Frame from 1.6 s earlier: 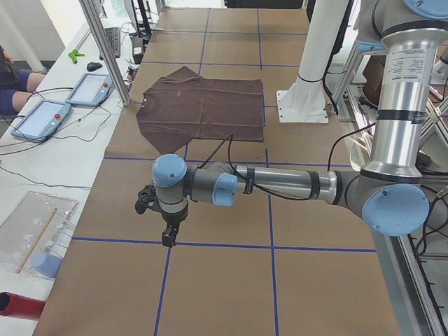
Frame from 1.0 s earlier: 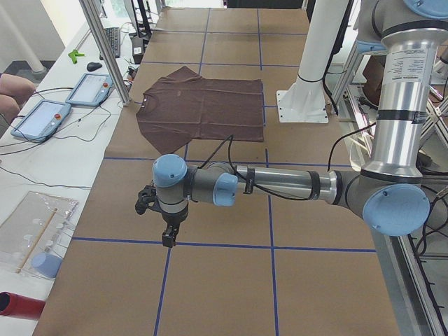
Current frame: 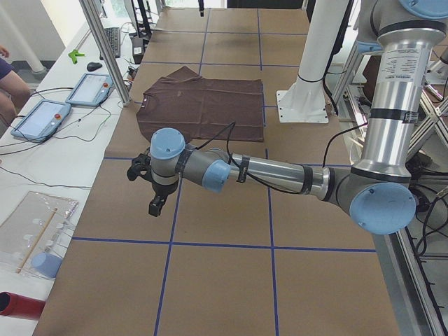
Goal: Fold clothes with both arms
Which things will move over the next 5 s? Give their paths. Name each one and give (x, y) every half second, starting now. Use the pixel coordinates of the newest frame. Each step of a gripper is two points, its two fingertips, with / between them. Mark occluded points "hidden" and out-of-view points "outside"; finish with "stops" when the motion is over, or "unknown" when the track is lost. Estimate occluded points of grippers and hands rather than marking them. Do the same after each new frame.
robot's left gripper: (155, 209)/(168, 188) (149, 200)/(162, 180) (148, 198)/(160, 178) (148, 197)/(160, 177) (147, 197)/(160, 176) (146, 195)/(159, 175) (145, 194)/(158, 174) (145, 193)/(158, 173) (144, 193)/(157, 173) (141, 191)/(154, 171) (139, 162)/(148, 143)
robot's right gripper: (199, 20)/(198, 15) (186, 53)/(187, 47) (186, 69)/(187, 62) (185, 71)/(186, 64) (185, 71)/(186, 65) (184, 71)/(185, 68) (180, 70)/(180, 70) (176, 77)/(176, 77) (177, 84)/(177, 84) (178, 86)/(177, 82) (184, 70)/(185, 63)

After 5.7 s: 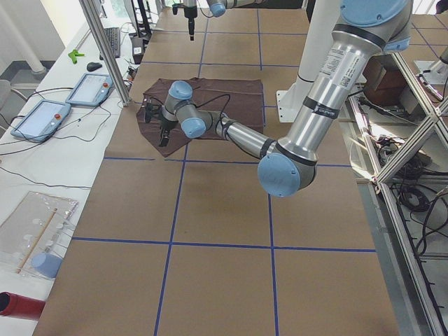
robot's left gripper: (160, 145)/(162, 130) (164, 152)/(165, 138) (166, 157)/(167, 143) (165, 159)/(166, 147) (165, 159)/(166, 149) (165, 157)/(165, 150) (165, 151)/(165, 151) (162, 133)/(162, 133) (168, 113)/(168, 113) (175, 107)/(175, 106) (177, 108)/(176, 105)

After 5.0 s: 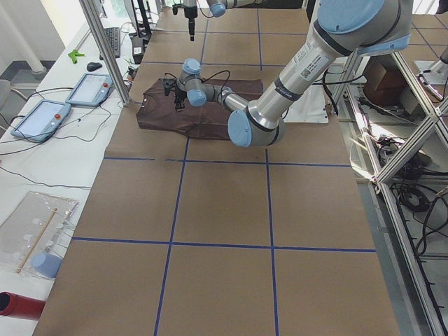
robot's left gripper: (177, 108)/(176, 105) (182, 111)/(182, 97) (196, 115)/(198, 100) (204, 115)/(207, 101) (205, 116)/(207, 102) (205, 117)/(207, 102) (205, 117)/(208, 102) (205, 117)/(207, 102) (205, 117)/(207, 103) (207, 121)/(209, 107) (235, 132)/(231, 118)
robot's right gripper: (193, 41)/(193, 35) (195, 40)/(197, 36) (215, 47)/(218, 41) (240, 66)/(242, 60) (253, 78)/(255, 70) (257, 82)/(259, 74) (258, 83)/(260, 75) (259, 83)/(260, 78) (259, 81)/(259, 81) (259, 79)/(259, 79) (257, 76)/(258, 75)

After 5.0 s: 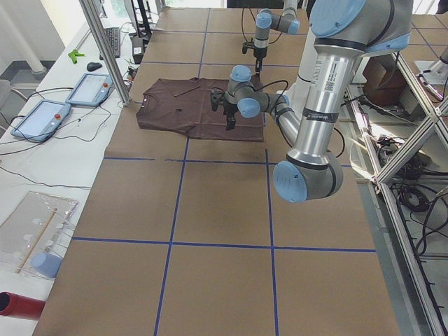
brown t-shirt: (202, 108) (202, 108) (202, 108) (202, 108) (203, 108) (203, 107) (211, 105) (222, 103) (226, 102) (218, 104) (211, 105)
robot's left gripper: (233, 131)/(230, 117) (257, 139)/(250, 127) (264, 143)/(257, 131) (264, 144)/(258, 135) (262, 141)/(260, 137) (261, 136)/(261, 136) (267, 126)/(267, 126) (283, 110)/(283, 110) (287, 103)/(287, 103) (259, 102)/(259, 102) (224, 111)/(224, 111)
robot's right gripper: (258, 76)/(258, 76) (257, 74)/(257, 74) (256, 74)/(256, 73) (255, 73)/(255, 73) (255, 73)/(255, 73) (255, 72)/(255, 72) (260, 67)/(261, 67) (275, 56)/(275, 56) (272, 53)/(272, 53) (248, 52)/(248, 52) (223, 56)/(223, 56)

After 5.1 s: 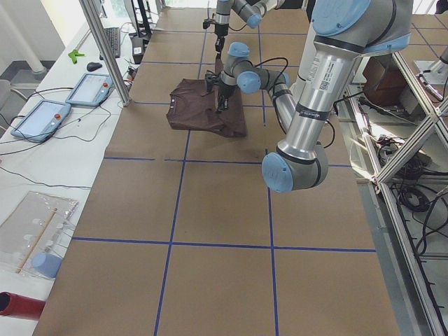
brown t-shirt: (209, 106) (207, 106) (204, 107) (200, 107) (199, 107) (200, 108) (200, 109) (200, 109) (200, 109) (200, 109) (203, 107)
robot's left gripper: (219, 113)/(219, 113) (199, 119)/(198, 119) (190, 119)/(190, 119) (180, 126)/(180, 126) (178, 124)/(178, 124) (176, 122)/(176, 121) (173, 124)/(171, 114) (173, 122)/(171, 109) (173, 119)/(171, 106) stops
robot's right gripper: (219, 58)/(220, 58) (205, 63)/(205, 63) (196, 66)/(196, 66) (188, 69)/(188, 69) (186, 69)/(186, 69) (185, 70)/(185, 69) (185, 70)/(190, 65) (202, 71)/(208, 66) (219, 79)/(223, 73) (224, 82)/(227, 78) (227, 81)/(227, 81)

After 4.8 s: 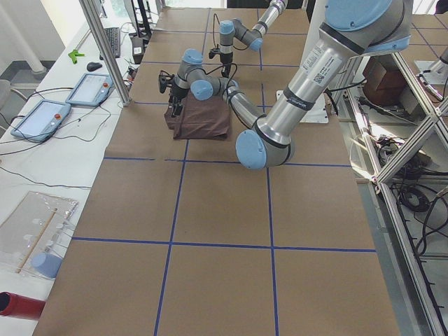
brown t-shirt: (200, 108) (208, 103) (221, 98) (235, 92) (237, 92) (237, 92) (237, 92) (235, 92) (228, 95) (220, 98) (210, 103)
robot's left gripper: (173, 117)/(171, 103) (173, 114)/(171, 101) (174, 111)/(171, 97) (187, 107)/(184, 93) (228, 112)/(221, 100) (243, 121)/(236, 110) (246, 123)/(240, 113) (241, 119)/(239, 117) (228, 117)/(228, 117) (193, 122)/(193, 122) (167, 115)/(167, 115)
robot's right gripper: (226, 82)/(227, 81) (234, 76)/(234, 76) (264, 69)/(264, 69) (274, 69)/(275, 66) (255, 60)/(257, 57) (247, 57)/(250, 55) (245, 59)/(248, 56) (245, 58)/(248, 56) stops

